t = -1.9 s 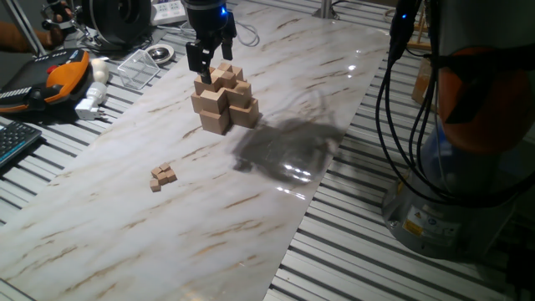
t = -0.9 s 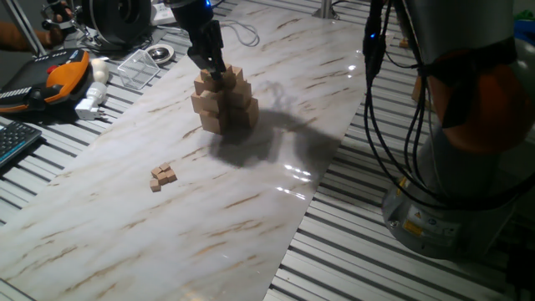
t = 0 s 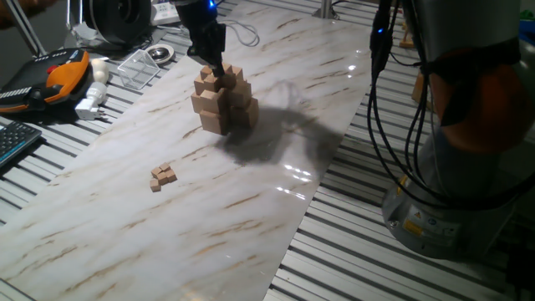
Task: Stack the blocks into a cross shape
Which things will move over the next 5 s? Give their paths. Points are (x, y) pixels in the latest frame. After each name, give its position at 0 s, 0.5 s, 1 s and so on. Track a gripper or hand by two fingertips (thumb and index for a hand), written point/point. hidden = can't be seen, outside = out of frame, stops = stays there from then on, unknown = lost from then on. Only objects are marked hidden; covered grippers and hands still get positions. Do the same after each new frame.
human hand: (42, 2)/(48, 1) outside outside outside outside outside outside outside outside (30, 14)/(36, 9) (30, 15)/(36, 10)
gripper: (219, 74)/(219, 74) (218, 75)/(218, 75) (190, 92)/(193, 90) (177, 113)/(179, 111) (166, 137)/(166, 137) (163, 146)/(163, 146) (163, 147)/(165, 145) (156, 152)/(168, 145) (142, 168)/(163, 160) (141, 180)/(162, 174) (140, 184)/(161, 180)

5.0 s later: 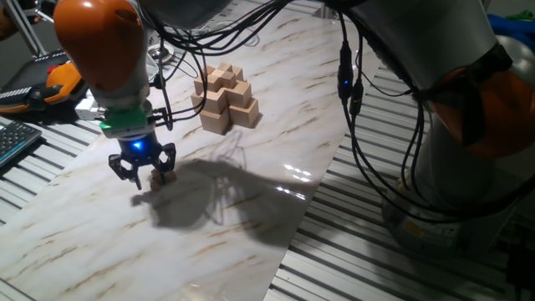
small wooden cube: (155, 185) (155, 185) (154, 185) (154, 184) (155, 177) (158, 168) (168, 135) (175, 113) (174, 112) (171, 113) (172, 101)
gripper: (140, 184)/(161, 180) (139, 185)/(160, 181) (141, 185)/(159, 182) (144, 185)/(156, 183) (146, 185)/(154, 182) (150, 168)/(158, 165) (161, 140)/(168, 136) (171, 111)/(177, 107) (169, 112)/(174, 107) (168, 113)/(173, 108) (168, 107)/(173, 102)

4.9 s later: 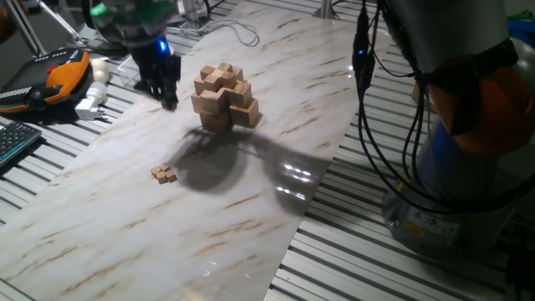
small wooden cube: (171, 105) (179, 84) (187, 64) (199, 52) (207, 49) (212, 53) (219, 62) (223, 69) stops
human hand: outside outside outside outside (25, 5)/(33, 2) (28, 8)/(35, 3) (33, 13)/(39, 8) (36, 15)/(43, 10) stops
gripper: (168, 110)/(173, 105) (174, 79)/(178, 74) (185, 63)/(189, 58) (197, 51)/(201, 47) (205, 48)/(208, 44) (210, 52)/(213, 48) (218, 62)/(221, 58) (221, 70)/(224, 65) stops

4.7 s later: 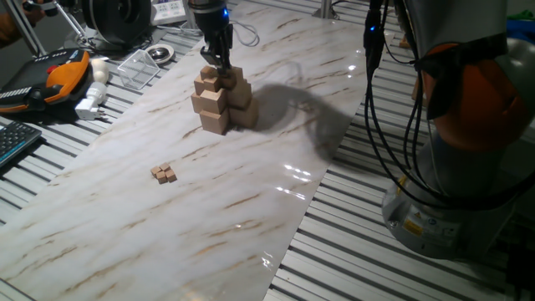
human hand: (37, 16)/(43, 11) (37, 16)/(43, 11) (37, 16)/(43, 11) (37, 16)/(43, 11) (34, 14)/(41, 9) (28, 8)/(34, 4) outside outside outside outside outside
gripper: (222, 73)/(225, 68) (222, 73)/(225, 69) (222, 73)/(225, 69) (221, 74)/(226, 67) (217, 72)/(223, 65) (203, 69)/(214, 59) (192, 76)/(206, 66) (187, 72)/(201, 63) (189, 72)/(200, 63) (190, 71)/(198, 65) (174, 76)/(188, 66)

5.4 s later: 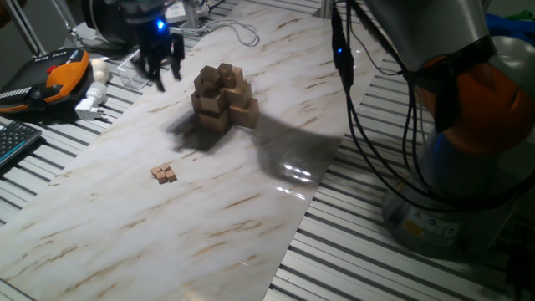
small wooden cube: (156, 172) (156, 172) (156, 172) (156, 172) (156, 172) (156, 172) (156, 172) (156, 172) (156, 172) (156, 169) (154, 151)
gripper: (162, 88)/(177, 78) (152, 117)/(168, 107) (139, 141)/(156, 131) (134, 150)/(151, 141) (136, 158)/(153, 148) (138, 165)/(155, 155) (140, 168)/(157, 159) (141, 171)/(158, 161) (144, 175)/(161, 164) (148, 173)/(157, 167) (146, 161)/(152, 156)

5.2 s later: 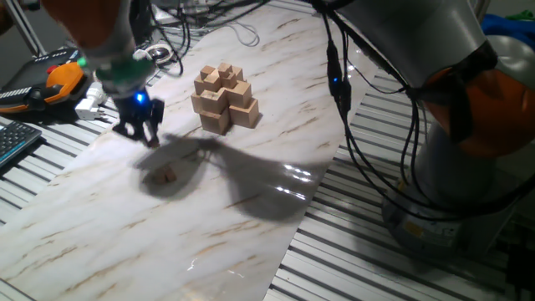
small wooden cube: (154, 144) (160, 116) (171, 80) (183, 74) (190, 71) (195, 69) (199, 67) (198, 67) (196, 68) (200, 66) (209, 62)
gripper: (146, 145)/(153, 141) (154, 115)/(160, 110) (164, 86)/(169, 81) (180, 74)/(184, 70) (190, 68)/(194, 64) (196, 68)/(200, 64) (195, 69)/(199, 65) (191, 72)/(195, 68) (192, 69)/(196, 65) (195, 69)/(199, 65) (205, 63)/(208, 59)

